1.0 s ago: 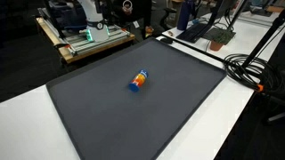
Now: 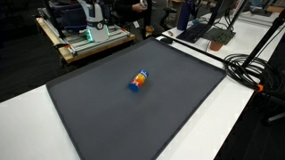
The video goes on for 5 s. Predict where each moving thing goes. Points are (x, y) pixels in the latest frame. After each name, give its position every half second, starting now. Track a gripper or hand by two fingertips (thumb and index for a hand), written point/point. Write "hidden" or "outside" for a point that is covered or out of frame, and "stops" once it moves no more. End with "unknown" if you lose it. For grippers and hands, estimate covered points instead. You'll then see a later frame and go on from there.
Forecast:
human hand: (142, 5)/(146, 8) (147, 6)/(150, 9) outside outside outside (139, 10)/(142, 14) (139, 13)/(142, 17) outside outside outside outside
gripper: (90, 16)/(105, 17) (118, 27)/(122, 25) (130, 39)/(127, 34) (133, 42)/(128, 36) (141, 52)/(131, 46) (148, 60)/(135, 54) (151, 63)/(138, 56) (152, 68)/(138, 62) (151, 73)/(137, 67) (151, 74)/(137, 68) (150, 77)/(136, 71)

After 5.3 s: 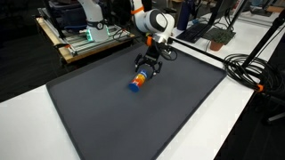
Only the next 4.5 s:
blue and orange canister: (138, 81) (139, 81) (140, 79) (140, 76) (140, 75) (140, 75) (140, 75) (140, 76) (140, 80) (140, 81)

